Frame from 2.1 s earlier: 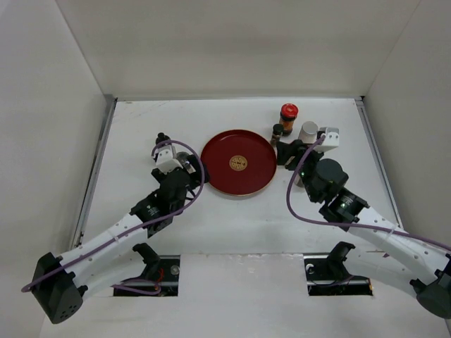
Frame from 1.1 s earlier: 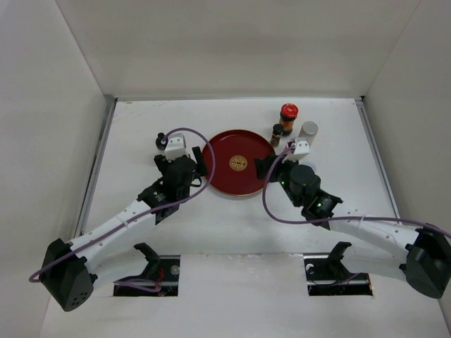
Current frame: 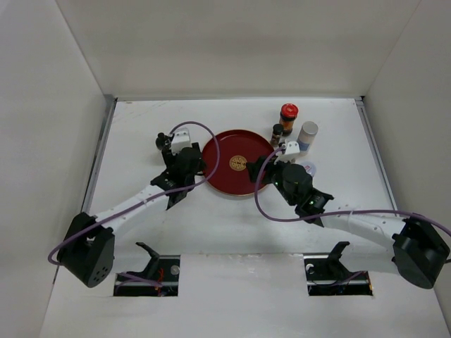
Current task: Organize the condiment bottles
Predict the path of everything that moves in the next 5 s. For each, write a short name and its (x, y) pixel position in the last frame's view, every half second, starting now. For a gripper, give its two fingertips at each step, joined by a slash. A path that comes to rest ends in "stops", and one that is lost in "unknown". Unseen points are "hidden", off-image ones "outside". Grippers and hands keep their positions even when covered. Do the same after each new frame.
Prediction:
white bottle with black cap: (165, 147) (165, 147) (165, 147) (165, 147) hidden hidden hidden hidden hidden hidden (211, 162)
robot's left gripper: (177, 160)/(193, 157) (206, 131)/(222, 129) (212, 135)/(227, 134) (206, 132)/(230, 131) (165, 128)/(190, 118) (158, 144)/(179, 136) (157, 145)/(172, 139) (169, 143)/(183, 138) (197, 150)/(212, 148) (202, 158)/(216, 158) (196, 155)/(221, 152)
robot's right gripper: (247, 163)/(264, 160) (266, 156)/(273, 156) (267, 155)/(277, 156) (267, 154)/(280, 155) (267, 154)/(281, 155) (266, 155)/(280, 156) (265, 156)/(280, 157) (265, 156)/(280, 157) (270, 155)/(278, 156) (269, 154)/(282, 156) (276, 156)/(278, 156)

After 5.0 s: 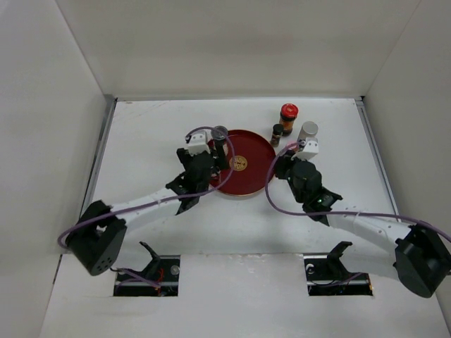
pink-capped spice bottle: (289, 154) (289, 154) (289, 154) (282, 148) (251, 133) (240, 137) stops
small black-capped spice bottle: (276, 135) (276, 135) (276, 135) (276, 135) hidden (276, 135) hidden hidden (276, 135) hidden (256, 139)
robot's left gripper: (196, 155)/(221, 152) (177, 167)/(187, 163) (173, 170)/(185, 165) stops
robot's right gripper: (276, 156)/(278, 156) (281, 142)/(301, 145) (285, 147)/(298, 148) (284, 137)/(296, 138) (241, 125)/(253, 125) (234, 132)/(250, 132) (261, 119)/(273, 121) (268, 130)/(284, 132) (275, 127)/(284, 128) (255, 126)/(266, 126) (250, 135)/(263, 135)

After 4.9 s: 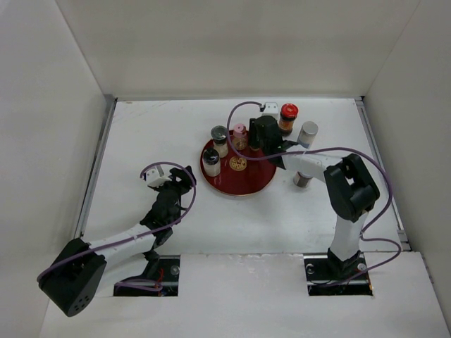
red-lidded sauce jar: (288, 119) (288, 119) (288, 119) (287, 119) (286, 118) (282, 113) (244, 145) (233, 165) (230, 170) stops
robot's right gripper: (251, 135)/(262, 135) (256, 122)/(273, 123) (282, 104)/(303, 107) (277, 112)/(298, 111) (279, 114)/(296, 114) (278, 109)/(296, 109) (236, 136)/(254, 131) (222, 161)/(239, 154) (220, 165)/(239, 159) (271, 128)/(274, 128) (301, 125)/(323, 131)

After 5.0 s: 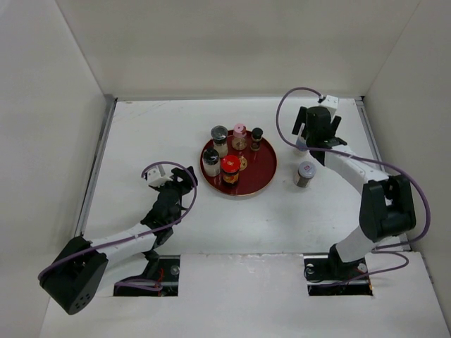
tall white shaker with blue label: (306, 138) (306, 138) (274, 139) (246, 151) stops
short jar with white lid: (304, 174) (304, 174) (304, 174) (304, 174) (304, 174) (304, 174) hidden hidden (264, 162) stops
robot's left gripper: (175, 173)/(189, 167) (175, 173)/(189, 167) (175, 173)/(189, 167) (175, 172)/(189, 166) (175, 172)/(189, 166) (175, 173)/(189, 166) (175, 173)/(190, 166) (173, 174)/(191, 165) (172, 174)/(192, 164) (164, 173)/(183, 161) (162, 160)/(184, 147)
robot's right gripper: (301, 125)/(323, 131) (302, 124)/(317, 128) (255, 129)/(271, 128) (239, 139)/(254, 137) (263, 131)/(270, 131) (296, 162)/(317, 168) (291, 164)/(307, 168) (257, 153)/(272, 154) (255, 153)/(274, 154) (288, 153)/(289, 153) (288, 163)/(308, 170)

